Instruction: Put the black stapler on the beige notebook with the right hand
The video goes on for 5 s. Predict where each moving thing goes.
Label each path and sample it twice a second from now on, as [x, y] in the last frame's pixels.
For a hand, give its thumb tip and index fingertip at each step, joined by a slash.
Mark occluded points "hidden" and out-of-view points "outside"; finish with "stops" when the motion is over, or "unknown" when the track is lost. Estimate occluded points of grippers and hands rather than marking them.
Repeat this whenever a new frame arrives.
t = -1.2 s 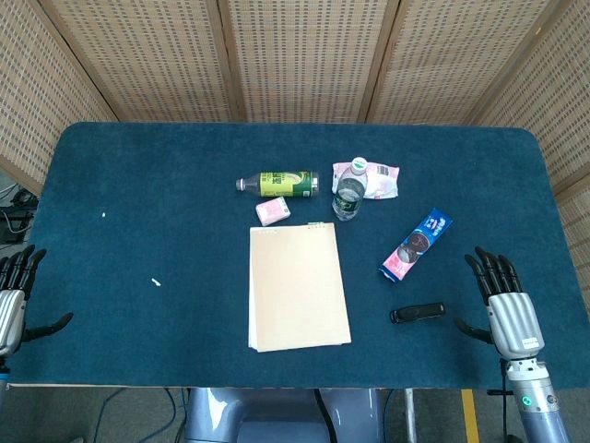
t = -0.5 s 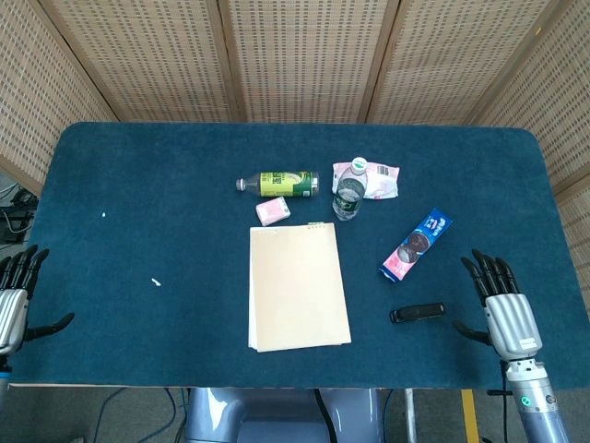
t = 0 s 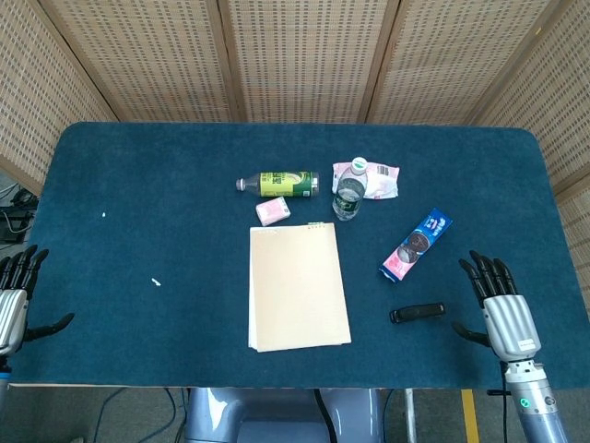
black stapler: [418, 313] [418, 313] [418, 313] [418, 313] [416, 311] [407, 301] [369, 286] [318, 291] [298, 296] [294, 303] [292, 308]
right hand: [452, 323]/[459, 259] [440, 326]/[438, 289] [425, 326]/[422, 293] [419, 324]/[418, 296] [417, 320]/[418, 299] [406, 310]/[409, 292] [370, 294]/[372, 276] [317, 298]/[317, 282] [296, 304]/[296, 289] [300, 310]/[292, 285] [320, 310]/[305, 269]

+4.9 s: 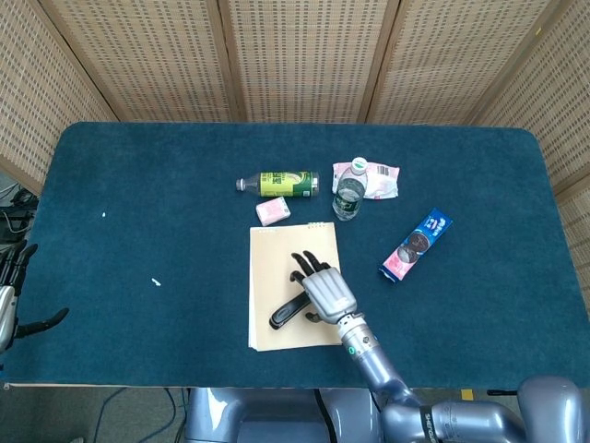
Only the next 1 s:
right hand: [306, 315]/[291, 280] [375, 289]/[361, 227] [453, 312]/[463, 247]

